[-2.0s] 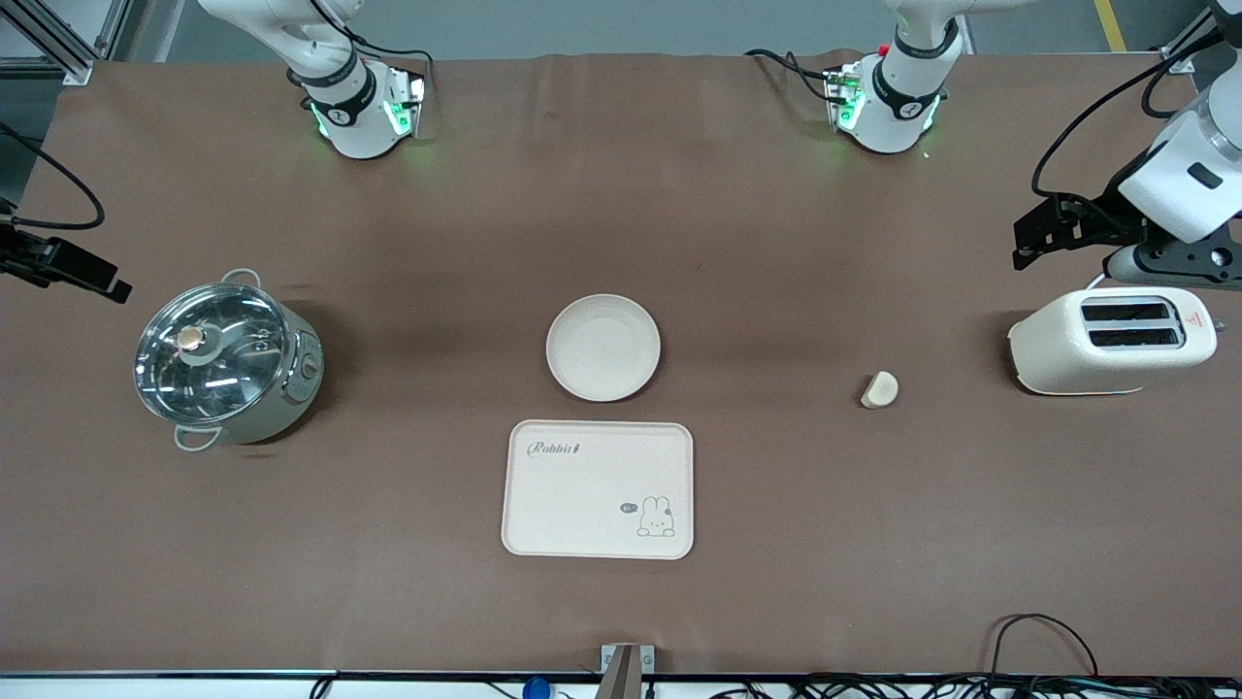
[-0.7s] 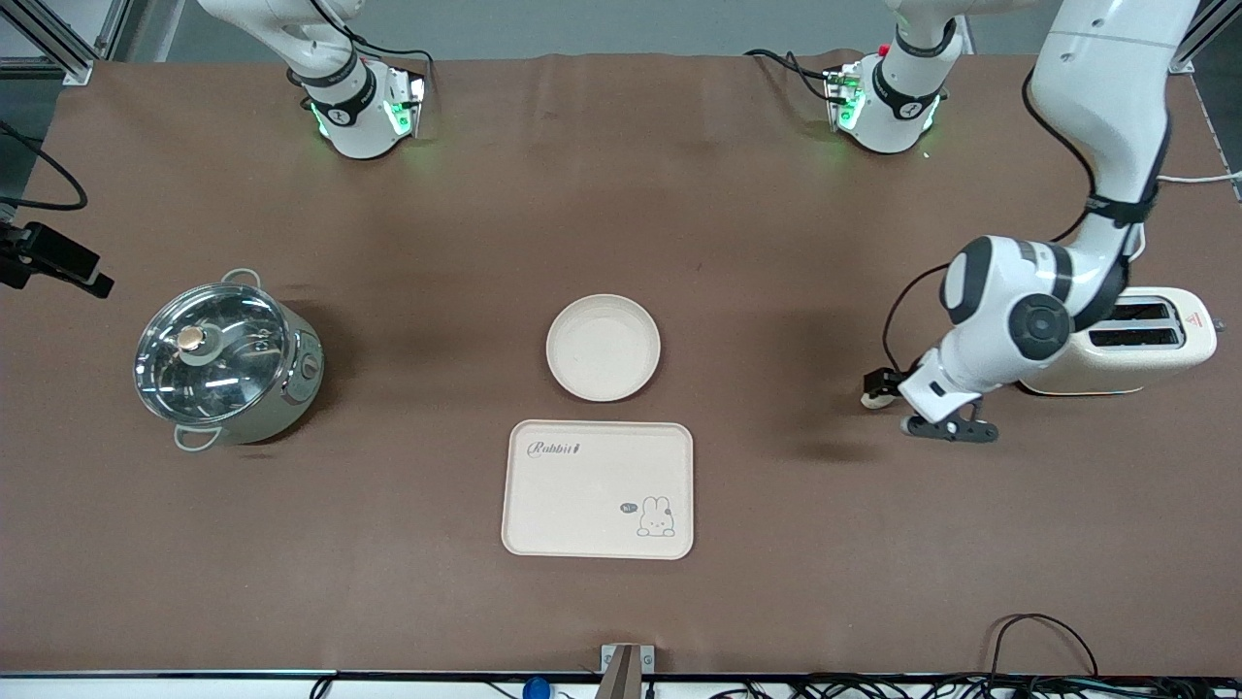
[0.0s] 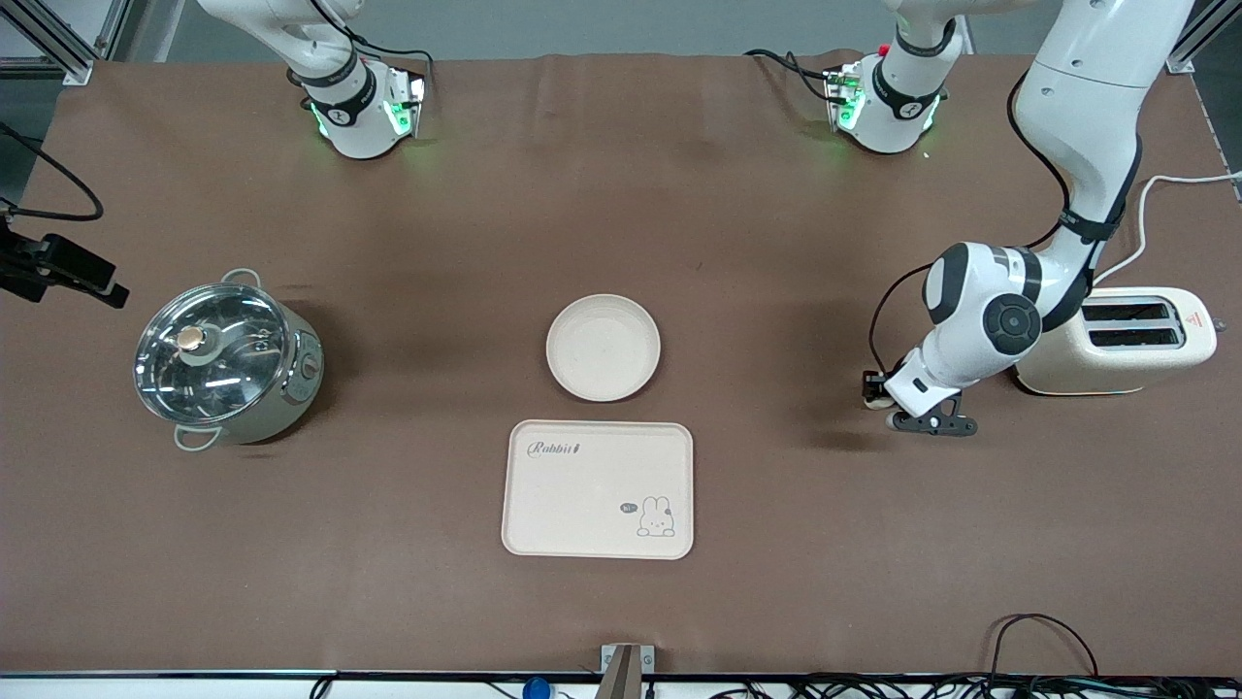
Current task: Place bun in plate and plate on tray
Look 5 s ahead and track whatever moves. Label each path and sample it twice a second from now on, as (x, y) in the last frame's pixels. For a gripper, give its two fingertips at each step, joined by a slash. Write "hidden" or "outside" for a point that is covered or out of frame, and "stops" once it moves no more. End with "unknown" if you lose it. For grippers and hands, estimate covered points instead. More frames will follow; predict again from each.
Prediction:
small white bun: (879, 390) (840, 373) hidden hidden hidden (603, 369) stops
robot's left gripper: (869, 398)/(896, 400) (848, 387)/(855, 387) (688, 341)/(693, 339) (616, 352)/(625, 350) (595, 358)/(636, 345) (610, 360)/(660, 347) (724, 378)/(783, 370) (864, 377)/(934, 373) (917, 351)/(993, 349) (1040, 302)/(1125, 304) (1052, 303)/(1134, 304)
robot's right gripper: (45, 295)/(122, 300) (57, 297)/(133, 301) (61, 291)/(137, 295) (72, 292)/(148, 293) (135, 305)/(211, 299) (245, 356)/(309, 346) (324, 391)/(384, 383) (409, 398)/(466, 393) (450, 387)/(503, 380) (480, 374)/(530, 365) (511, 359)/(551, 349)

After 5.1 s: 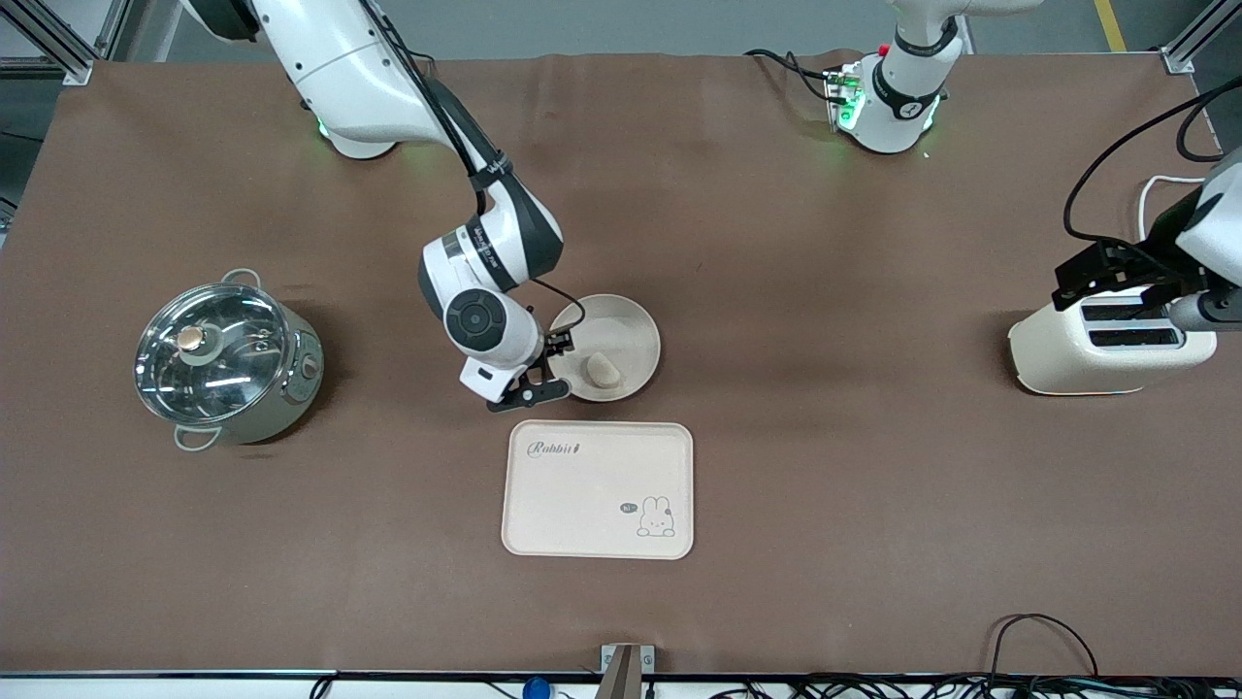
small white bun: (603, 369) (604, 369) (607, 368) (611, 367) (599, 373) (588, 378) (572, 400) (585, 443) (589, 478) (586, 505) (587, 516)
round cream plate: (603, 348) (604, 347) (606, 346) (609, 344) (600, 348) (590, 352) (578, 371) (592, 415) (598, 451) (598, 480) (600, 493)
robot's right gripper: (520, 359)/(559, 350) (538, 358)/(566, 350) (545, 355)/(560, 351) (554, 353)/(556, 353) (553, 352)/(555, 352) (540, 354)/(543, 354) (517, 376)/(520, 375) (535, 410)/(537, 409) (539, 460)/(541, 460) (542, 471)/(544, 471) (547, 476)/(549, 476)

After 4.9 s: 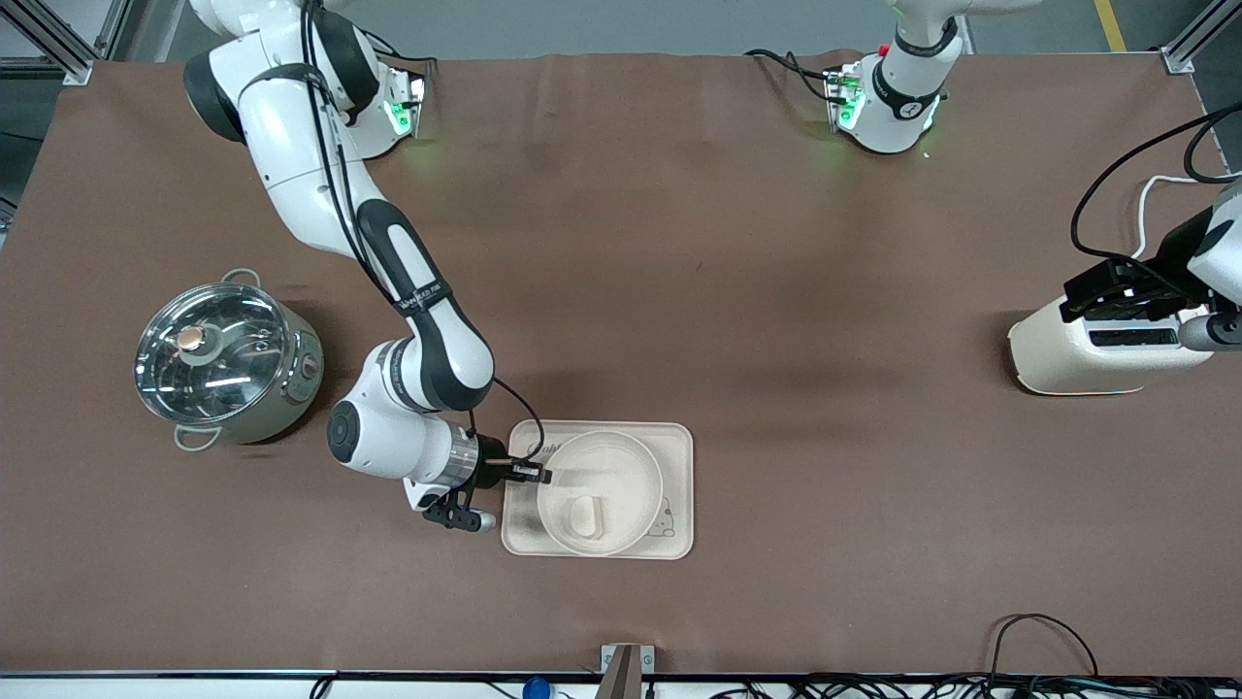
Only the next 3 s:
robot's right gripper: (546, 476)/(548, 477) (546, 475)/(549, 476) (536, 476)/(552, 476) (510, 475)/(553, 470) (382, 424)/(431, 413) (180, 330)/(249, 321) (91, 257)/(167, 254)

